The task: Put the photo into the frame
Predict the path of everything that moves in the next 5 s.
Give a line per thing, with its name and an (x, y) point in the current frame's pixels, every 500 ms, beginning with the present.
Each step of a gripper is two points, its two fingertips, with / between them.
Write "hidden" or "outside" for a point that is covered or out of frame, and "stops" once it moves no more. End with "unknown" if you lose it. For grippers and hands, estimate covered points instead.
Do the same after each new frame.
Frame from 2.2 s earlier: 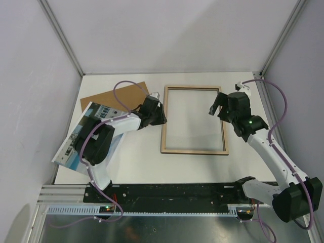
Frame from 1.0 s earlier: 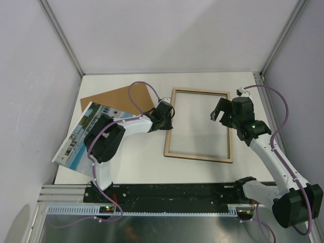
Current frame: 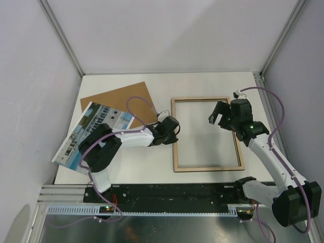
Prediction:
photo print of a building: (95, 138) (95, 138) (95, 138) (95, 138) (95, 138) (95, 138) (94, 138) (93, 137) (93, 137) (99, 136) (111, 129)
robot's left gripper: (174, 140)/(176, 139) (176, 138)/(180, 138) (142, 116)/(152, 111) (89, 123)/(96, 115) (83, 118)/(90, 111) (82, 121)/(89, 114) (83, 120)/(89, 114) (84, 120)/(90, 113) (85, 119)/(92, 113) (93, 119)/(100, 112) (114, 109)/(126, 105)
robot's right gripper: (210, 118)/(226, 123) (210, 119)/(226, 123) (189, 121)/(204, 124) (137, 137)/(150, 138) (123, 135)/(135, 137) (120, 129)/(131, 132) (118, 126)/(128, 130) (116, 122)/(124, 127) (115, 125)/(121, 128) (119, 127)/(120, 128) (134, 117)/(134, 117)

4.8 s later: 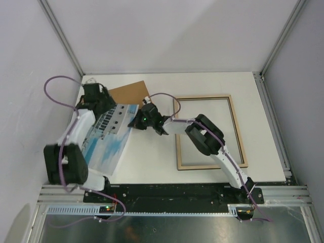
wooden picture frame: (209, 132) (209, 132) (209, 132) (209, 132) (209, 132) (209, 132) (209, 132) (209, 132) (209, 132) (200, 131) (189, 130)
photo print of a building: (103, 136) (123, 124) (129, 126) (131, 125) (133, 123) (144, 115) (166, 87) (185, 91) (187, 101) (181, 102) (177, 108)
robot's left gripper: (104, 110)/(114, 104) (130, 120)/(144, 119) (137, 125)/(150, 127) (139, 128)/(150, 130) (139, 132)/(144, 133) (143, 128)/(143, 128) (164, 102)/(164, 102) (189, 85)/(189, 85) (178, 98)/(178, 98) (174, 90)/(174, 90) (170, 89)/(170, 89)
robot's right gripper: (130, 125)/(130, 125) (141, 106)/(141, 106) (145, 110)/(145, 110) (145, 106)/(145, 106) (148, 106)/(148, 106) (146, 101)/(155, 104) (209, 74)/(223, 82) (241, 101)/(253, 111) (246, 127)/(247, 127) (237, 133)/(237, 133) (218, 134)/(218, 134)

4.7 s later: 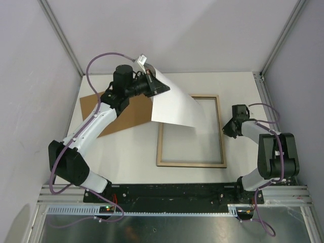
wooden picture frame: (191, 130) (188, 130) (184, 130) stops
photo print of a building: (176, 100) (177, 116) (178, 131) (178, 129) (181, 128) (185, 129) stops
robot's left gripper: (170, 88)/(170, 88) (172, 84)/(172, 84) (165, 126)/(165, 126) (160, 129)/(160, 129) (165, 130)/(165, 130) (170, 131)/(170, 131) (170, 131)/(170, 131) (167, 132)/(172, 130) (159, 129)/(170, 126) (149, 126)/(158, 124) (147, 124)/(148, 124)

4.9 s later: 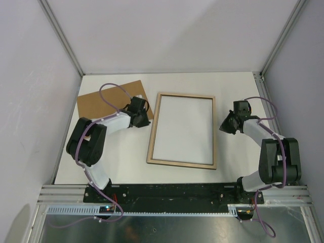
wooden picture frame: (184, 130) (185, 130) (197, 130) (204, 129) (208, 129) stops
photo print of a building: (184, 130) (185, 130) (197, 130) (204, 129) (208, 129) stops
brown backing board: (113, 108) (113, 108) (113, 108) (113, 108) (113, 108) (113, 108) (113, 108) (113, 108) (113, 108) (114, 108) (124, 108)
robot's left gripper: (147, 124)/(148, 124) (153, 126)/(153, 126) (165, 127)/(165, 127) (171, 124)/(171, 124) (175, 124)/(175, 124) (123, 95)/(129, 92) (83, 112)/(92, 103) (81, 124)/(92, 114) (78, 127)/(90, 117) (81, 128)/(92, 119) (89, 124)/(99, 117)
robot's right gripper: (221, 129)/(221, 129) (221, 128)/(221, 128) (222, 127)/(222, 127) (224, 128)/(224, 128) (223, 128)/(223, 128) (184, 114)/(189, 115) (151, 106)/(160, 107) (145, 107)/(155, 108) (142, 108)/(152, 108) (141, 108)/(151, 108) (149, 109)/(159, 112)

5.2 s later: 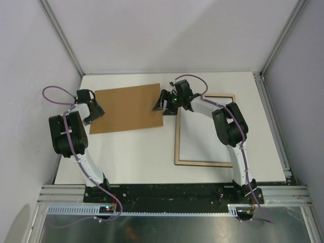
brown backing board: (127, 108) (138, 109) (151, 114) (161, 117) (162, 117) (162, 117) (161, 117) (159, 115) (157, 111) (159, 108) (164, 104)
robot's left gripper: (92, 123)/(102, 116) (103, 120)/(113, 115) (120, 120)/(131, 116) (124, 123)/(136, 120) (132, 125)/(144, 122) (121, 116)/(133, 112) (121, 117)/(132, 113) (122, 117)/(133, 113) (121, 115)/(132, 110) (123, 114)/(134, 110) (128, 89)/(145, 92)
robot's right gripper: (153, 110)/(162, 114) (161, 116)/(171, 120) (177, 130)/(188, 135) (184, 129)/(196, 132) (184, 126)/(196, 129) (188, 122)/(199, 127) (188, 121)/(198, 126) (185, 119)/(192, 124) (181, 110)/(184, 115) (176, 113)/(177, 113) (184, 107)/(184, 107)

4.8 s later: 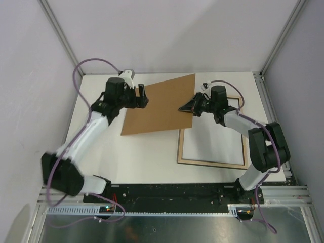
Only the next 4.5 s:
brown backing board: (161, 106) (169, 98) (171, 96) (173, 94) (175, 92) (174, 87) (172, 83) (171, 80) (166, 77) (169, 83)
robot's left gripper: (131, 99)/(146, 100) (148, 94)/(164, 105) (152, 124)/(166, 138) (151, 111)/(165, 122) (160, 106)/(169, 117) (162, 106)/(165, 109) (165, 104)/(165, 104) (164, 92)/(164, 92) (164, 75)/(164, 75) (163, 69)/(163, 69)
robot's right gripper: (179, 109)/(179, 109) (191, 103)/(191, 103) (195, 98)/(195, 98) (196, 97)/(196, 97) (195, 98)/(195, 98) (194, 98)/(194, 98) (194, 92)/(196, 96) (215, 84)/(224, 93) (233, 87)/(246, 95) (239, 104)/(252, 115)

